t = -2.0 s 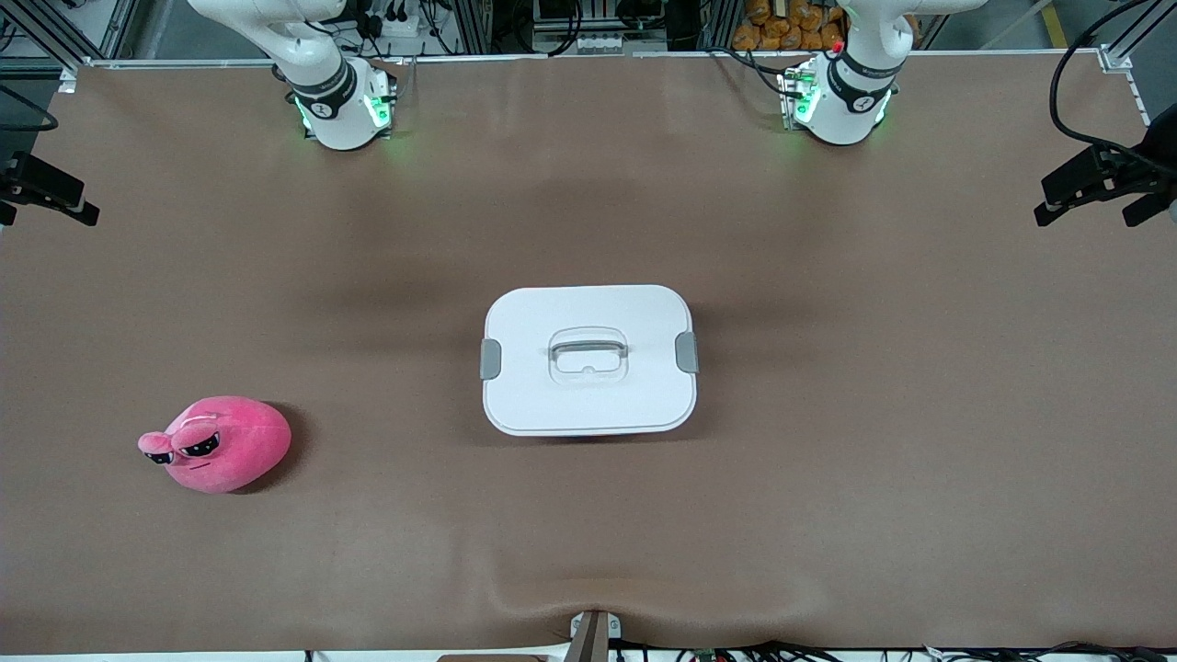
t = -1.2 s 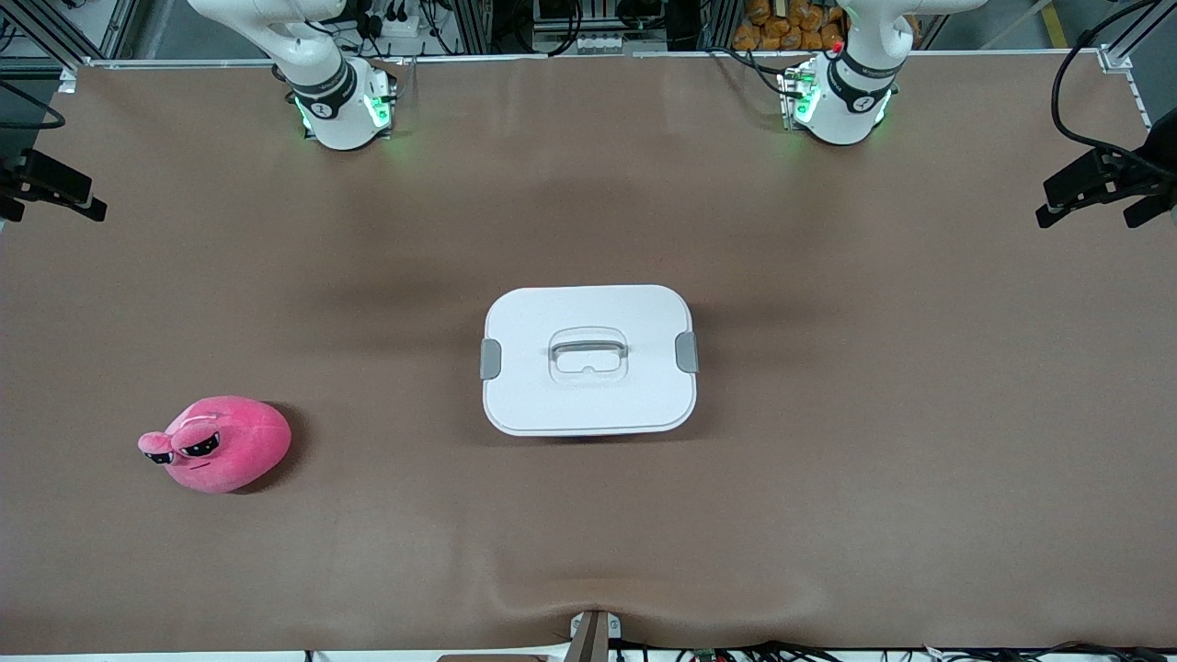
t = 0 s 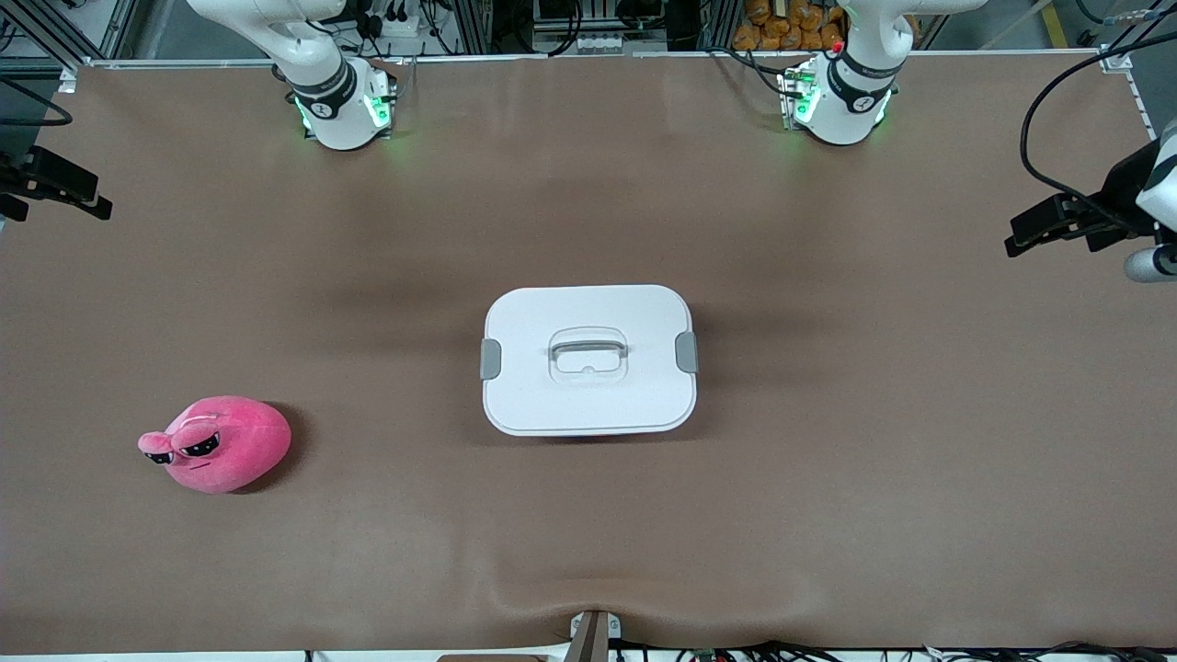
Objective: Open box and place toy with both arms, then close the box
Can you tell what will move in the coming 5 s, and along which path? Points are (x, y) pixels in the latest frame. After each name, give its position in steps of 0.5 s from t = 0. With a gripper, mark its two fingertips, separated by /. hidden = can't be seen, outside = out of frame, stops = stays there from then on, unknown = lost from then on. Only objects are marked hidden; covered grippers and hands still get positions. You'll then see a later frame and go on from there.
robot's left gripper: (1009, 252)/(1084, 246) (978, 278)/(1045, 262) (916, 305)/(972, 274) (846, 341)/(890, 297) (771, 375)/(799, 321) (697, 393)/(710, 335) (654, 400)/(659, 343) (613, 394)/(612, 339) (595, 374)/(595, 319) (593, 367)/(597, 315) (597, 359)/(603, 310)
robot's right gripper: (28, 213)/(106, 212) (34, 216)/(111, 214) (49, 243)/(125, 241) (56, 258)/(131, 256) (79, 288)/(150, 286) (134, 340)/(200, 332) (158, 361)/(221, 343) (165, 401)/(222, 363) (150, 442)/(186, 388) (176, 456)/(197, 401) (198, 455)/(214, 401)

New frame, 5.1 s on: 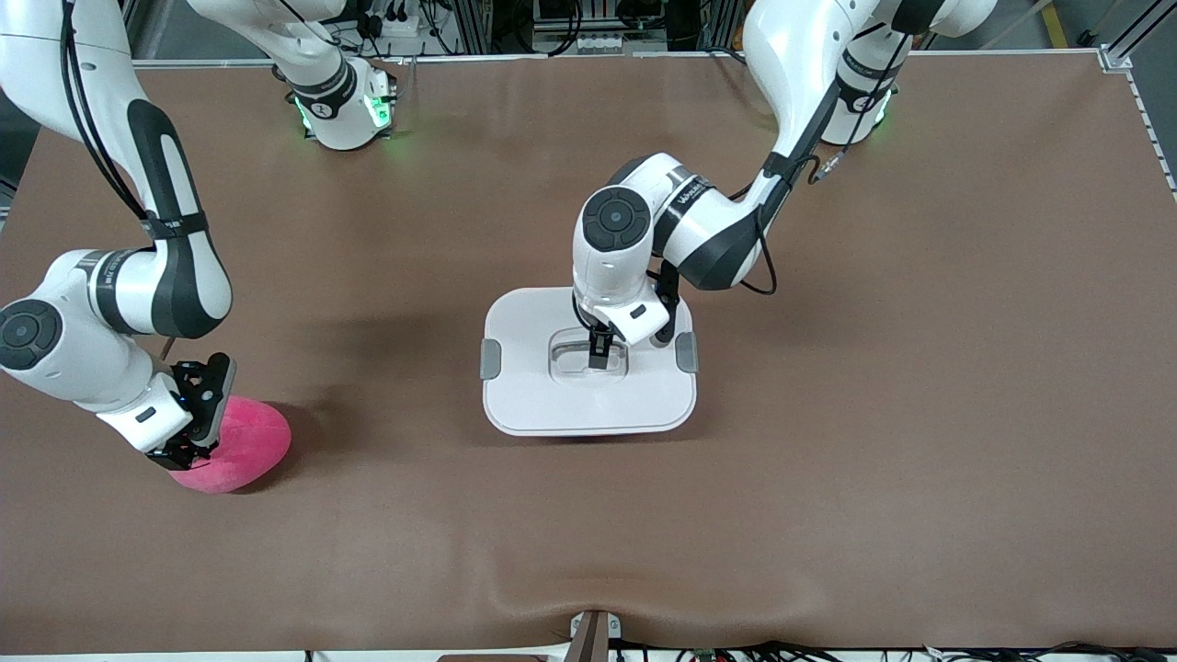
white box lid with grey handle: (588, 360) (588, 360) (588, 359) (590, 359) (590, 358) (590, 356) (590, 352) (591, 346) (602, 352) (613, 345) (698, 354)
pink plush toy: (221, 443) (223, 441) (228, 440) (220, 427) (224, 411) (241, 397) (246, 384) (228, 373) (197, 352) (224, 343) (308, 339)
robot's left gripper: (598, 358)/(603, 309) (597, 350)/(601, 307) (602, 349)/(604, 310) (601, 345)/(603, 315) (602, 344)/(604, 321) (603, 340)/(604, 328) (603, 339)/(604, 333) (606, 340)/(606, 336) (616, 345)/(616, 341) (628, 340)/(628, 336) (722, 348)/(722, 344)
robot's right gripper: (199, 456)/(215, 401) (211, 442)/(216, 425) (206, 440)/(207, 435) (177, 428)/(180, 423) (163, 413)/(167, 409) (189, 403)/(194, 400) (224, 393)/(229, 391) (171, 371)/(176, 369) (143, 354)/(149, 352) (170, 344)/(175, 343) (247, 339)/(252, 338)

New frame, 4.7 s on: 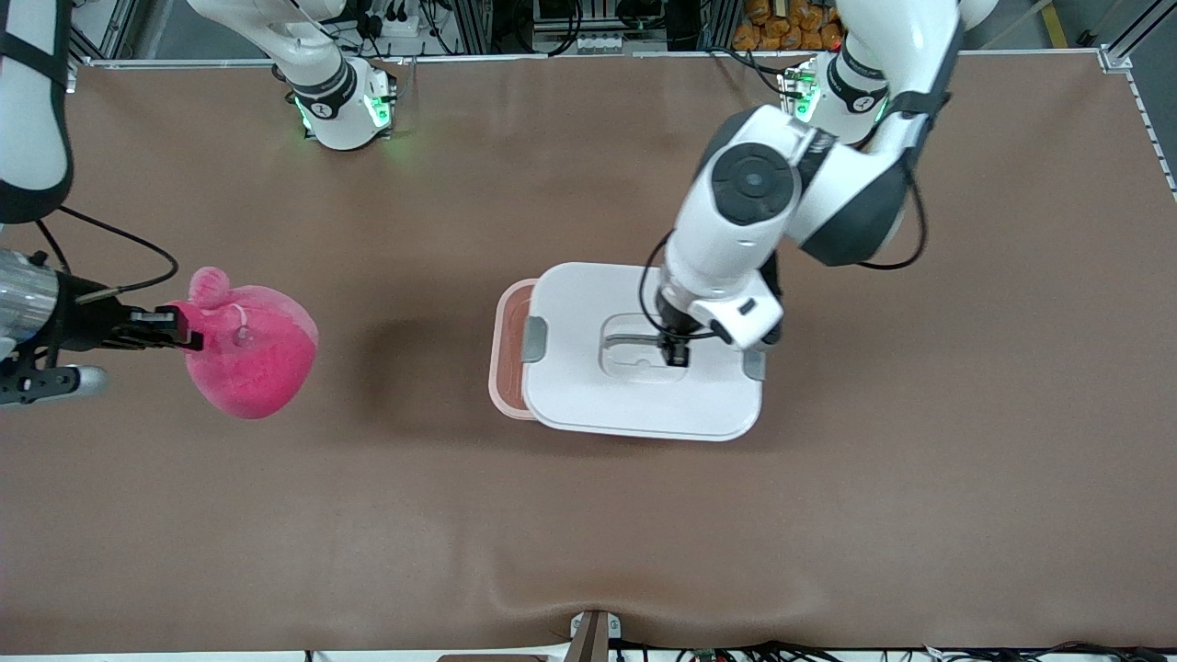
white box lid with grey handle: (644, 351) (740, 357) (805, 370) (844, 370) stops
pink plush toy: (248, 346) (354, 335) (457, 340) (505, 334) (529, 333) (550, 338) (554, 343) (560, 351) (578, 358) (608, 362) (611, 360)
robot's left gripper: (666, 345)/(666, 341) (768, 355)/(768, 351) (835, 372)/(835, 367) (885, 376)/(886, 371) stops
robot's right gripper: (197, 343)/(202, 342) (309, 326)/(314, 326) (429, 330)/(434, 330) (484, 324)/(489, 325) (503, 323)/(509, 325) (527, 324)/(532, 325) (532, 331)/(538, 331) (547, 340)/(551, 340) (579, 348)/(584, 348) (625, 364)/(629, 364) (634, 363)/(654, 364)

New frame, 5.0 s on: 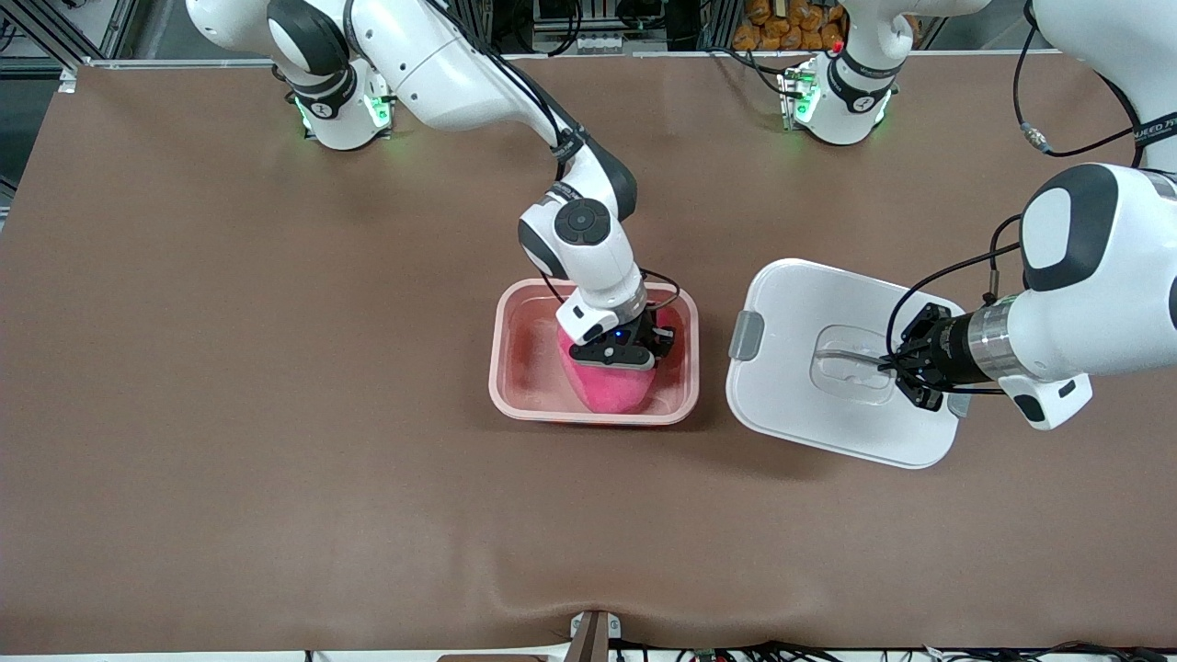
white box lid with grey handle: (848, 364) (848, 364) (848, 364) (844, 363) (799, 372) (724, 375) (666, 371) (628, 361) (606, 351) (599, 346) (592, 351)
pink plush toy: (611, 360) (598, 358) (587, 355) (583, 353) (583, 353) (583, 353) (583, 353) hidden hidden hidden hidden
robot's left gripper: (885, 369)/(885, 364) (885, 369)/(885, 364) (885, 369)/(885, 364) (883, 368)/(883, 363) (831, 372)/(831, 367) (747, 369)/(746, 365) (686, 362)/(685, 358) (645, 357)/(645, 353) (621, 342)/(621, 338) (611, 334)/(611, 331) (608, 340)/(607, 337)
robot's right gripper: (634, 363)/(654, 364) (600, 368)/(651, 375) (566, 377)/(618, 395) (450, 382)/(502, 406) (302, 345)/(359, 359) (161, 315)/(221, 318) (99, 251)/(162, 245) (71, 215)/(146, 203) (49, 217)/(124, 208) (31, 225)/(107, 218) (36, 227)/(112, 220)

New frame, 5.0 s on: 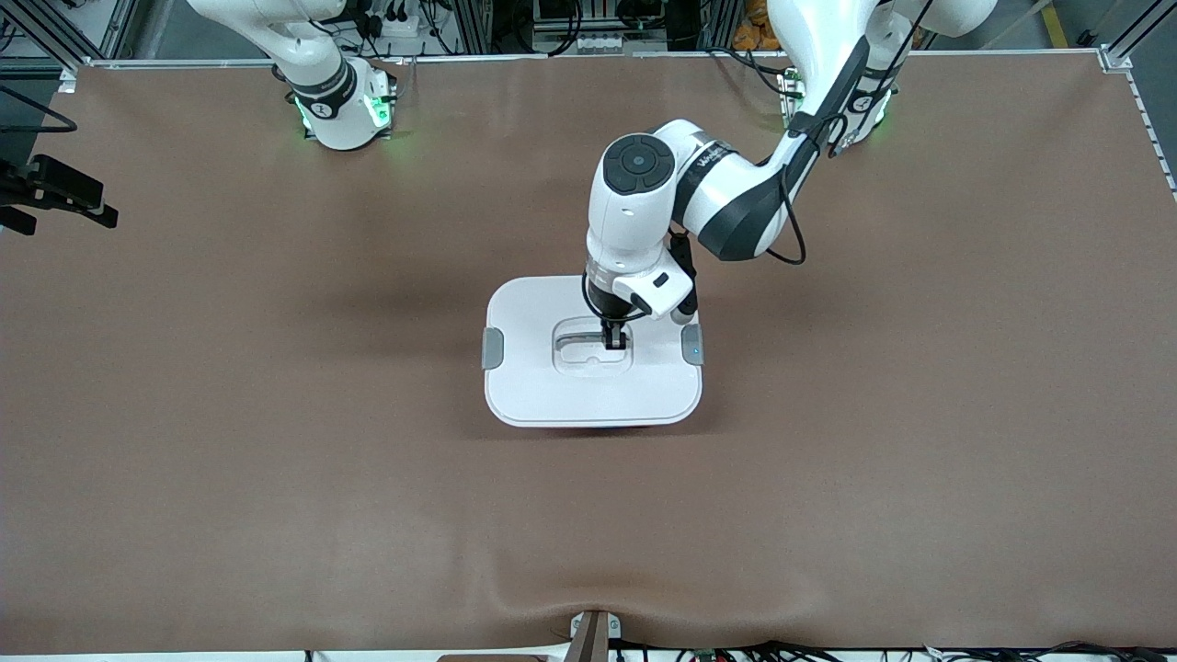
robot's left gripper: (608, 340)/(608, 337) (611, 341)/(611, 338) (604, 338)/(604, 334) (608, 339)/(608, 335) (608, 338)/(608, 335) (609, 339)/(609, 336) (609, 339)/(609, 335) (608, 340)/(608, 336) (608, 340)/(608, 336) (609, 350)/(609, 326) (607, 355)/(607, 307)

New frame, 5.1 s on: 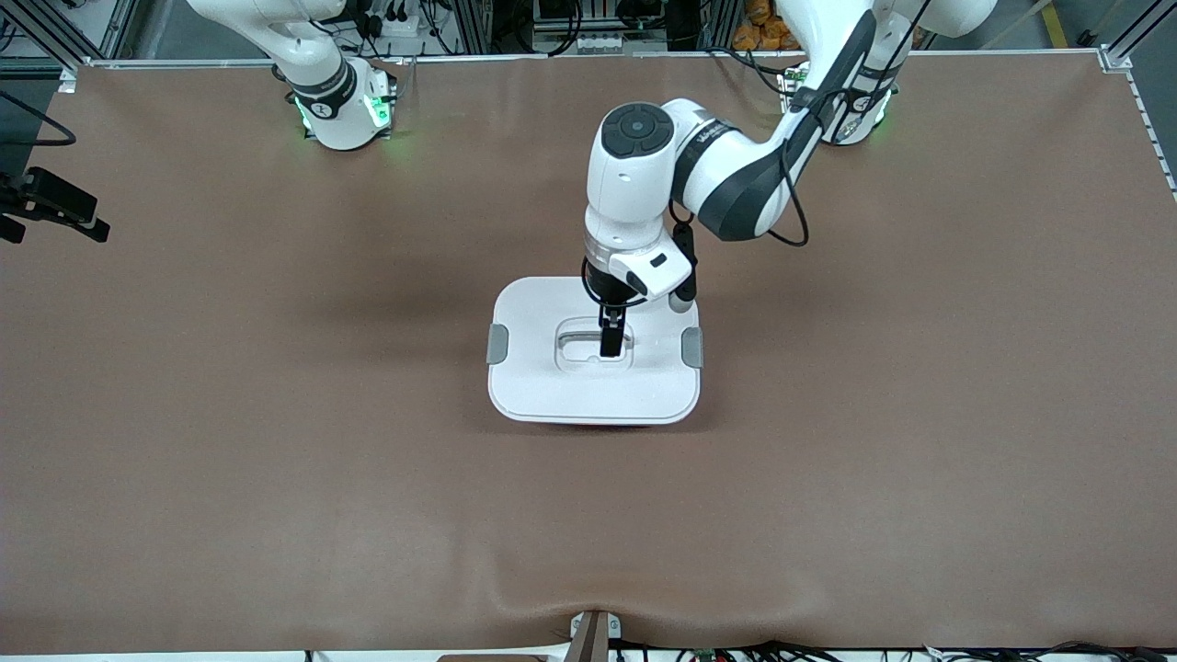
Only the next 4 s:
robot's left gripper: (607, 354)/(609, 305) (676, 367)/(685, 314) (774, 371)/(798, 316) (833, 367)/(877, 323) (919, 355)/(974, 321) (962, 301)/(1030, 276) (1039, 225)/(1119, 212) (1062, 209)/(1147, 205) (1048, 217)/(1131, 214)

